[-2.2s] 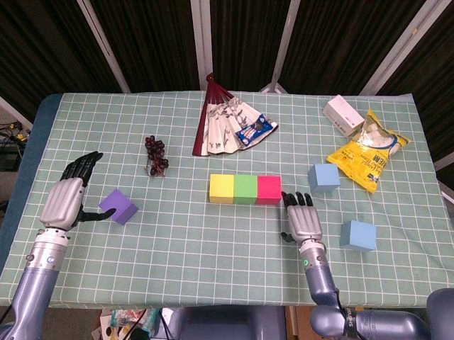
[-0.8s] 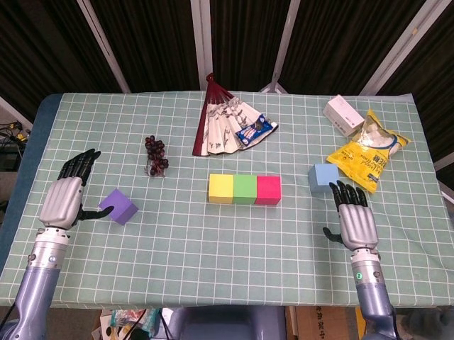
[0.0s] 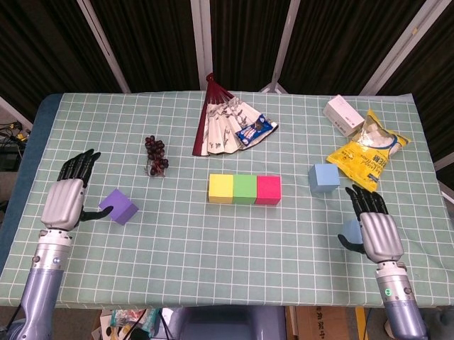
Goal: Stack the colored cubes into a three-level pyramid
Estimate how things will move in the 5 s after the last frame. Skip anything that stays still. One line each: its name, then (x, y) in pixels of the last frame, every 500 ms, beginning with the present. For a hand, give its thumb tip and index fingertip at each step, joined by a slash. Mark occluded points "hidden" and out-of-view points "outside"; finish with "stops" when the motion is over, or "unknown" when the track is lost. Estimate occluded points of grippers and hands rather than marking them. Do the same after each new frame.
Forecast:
light blue cube: (324, 178) (324, 178) (324, 178) (324, 178) (324, 179) (322, 180) (310, 185) (294, 191) (277, 189) (262, 184) (258, 183)
left robot hand: (112, 207)/(100, 153) (109, 204)/(95, 149) (106, 200)/(91, 146) (105, 200)/(90, 146) (105, 200)/(90, 146) (105, 200)/(91, 146) (109, 203)/(94, 148) (109, 203)/(95, 148) (106, 200)/(90, 144) stops
right robot hand: (338, 236)/(346, 188) (331, 209)/(331, 163) (329, 193)/(324, 151) (330, 194)/(323, 154) (326, 192)/(319, 153) (323, 192)/(317, 151) (313, 199)/(304, 154) (297, 206)/(286, 159) (277, 203)/(271, 156) (262, 198)/(259, 151) (258, 196)/(252, 150)

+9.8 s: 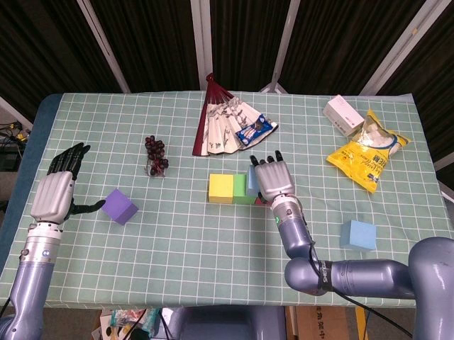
purple cube: (119, 207) (119, 207) (119, 207) (119, 207) (119, 207) (119, 207) (119, 207) (120, 207) (131, 202) (135, 192) (150, 192)
left robot hand: (105, 201)/(90, 146) (105, 201)/(89, 146) (104, 201)/(90, 146) (105, 204)/(93, 150) (106, 212)/(104, 161) (101, 216)/(115, 170) (101, 219)/(123, 177) (115, 222)/(138, 182) (127, 216)/(144, 170) (137, 206)/(143, 158) (155, 205)/(155, 158)
right robot hand: (258, 195)/(252, 157) (260, 199)/(251, 157) (273, 206)/(262, 158) (319, 214)/(318, 164) (356, 223)/(366, 171) (363, 224)/(377, 172) (362, 224)/(376, 173) (360, 225)/(375, 174) stops

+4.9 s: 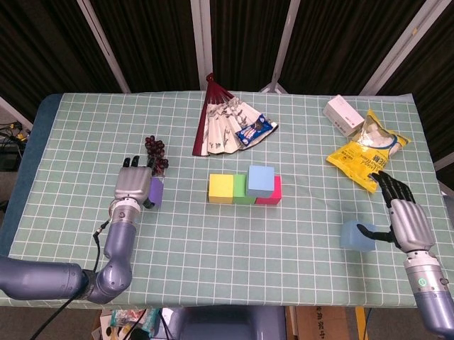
purple cube: (148, 192) (157, 193) (165, 188) (166, 187) (166, 187) (166, 187) (166, 187) (169, 184) (184, 176) (206, 173) (219, 176)
left robot hand: (153, 205)/(152, 158) (162, 205)/(164, 159) (170, 200)/(171, 156) (170, 198)/(172, 154) (166, 198)/(178, 154) (158, 199)/(174, 156) (156, 199)/(172, 159) (161, 196)/(178, 157) (176, 188)/(192, 146) (199, 185)/(217, 142) (212, 188)/(231, 146)
right robot hand: (358, 225)/(372, 174) (358, 225)/(372, 174) (356, 226)/(370, 175) (356, 226)/(370, 175) (355, 226)/(370, 175) (353, 226)/(368, 175) (352, 227)/(367, 176) stops

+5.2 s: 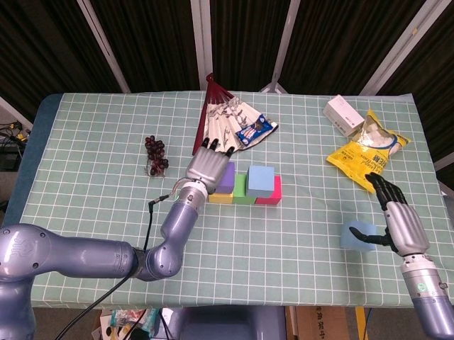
purple cube: (221, 177) (225, 178) (229, 179) (230, 179) (231, 180) (231, 181) stops
left robot hand: (214, 190)/(233, 147) (219, 191)/(237, 149) (222, 191)/(241, 150) (223, 191)/(242, 150) (223, 192)/(243, 151) (224, 193)/(244, 152) stops

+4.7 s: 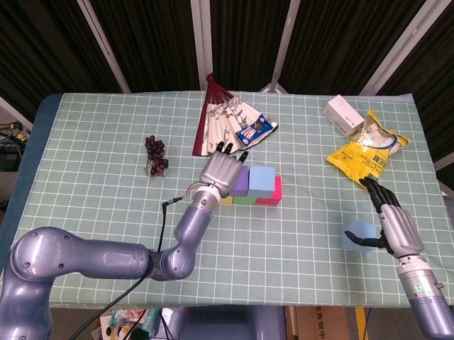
left robot hand: (228, 193)/(248, 152) (228, 193)/(248, 152) (227, 193)/(247, 152) (225, 195)/(244, 153) (220, 198)/(240, 153) (204, 204)/(222, 157) (186, 207)/(204, 161) (191, 213)/(208, 167) (199, 217)/(218, 172) (204, 219)/(223, 174) (199, 218)/(217, 172)

